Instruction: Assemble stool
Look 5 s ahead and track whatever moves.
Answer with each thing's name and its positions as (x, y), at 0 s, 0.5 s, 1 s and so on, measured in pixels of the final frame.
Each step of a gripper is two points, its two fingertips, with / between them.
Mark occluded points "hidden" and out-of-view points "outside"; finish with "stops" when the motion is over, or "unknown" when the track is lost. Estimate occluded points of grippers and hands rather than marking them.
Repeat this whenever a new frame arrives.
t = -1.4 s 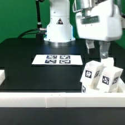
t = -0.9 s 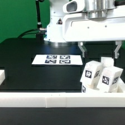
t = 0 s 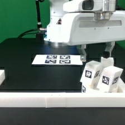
white stool leg: (91, 75) (91, 75) (91, 75) (91, 75) (91, 75) (89, 75) (87, 75) (87, 74) (86, 74) (86, 73) (86, 73)
white stool leg: (109, 79) (109, 79) (109, 79) (109, 79) (110, 79) (111, 79) (111, 79) (110, 79) (109, 80) (105, 80) (105, 80)
white stool leg: (107, 68) (107, 68) (107, 68) (105, 68) (105, 68) (105, 68) (105, 68) (106, 68) (107, 69) (109, 69) (109, 70)
gripper: (87, 60)/(104, 57) (84, 62)/(97, 59) (82, 66)/(95, 62) (84, 67)/(93, 65) (84, 66)/(94, 65) (83, 66)/(96, 66) (85, 65)/(95, 67) (87, 65)/(93, 67) (91, 65)/(89, 67) (93, 64)/(87, 66) (95, 54)/(85, 57)

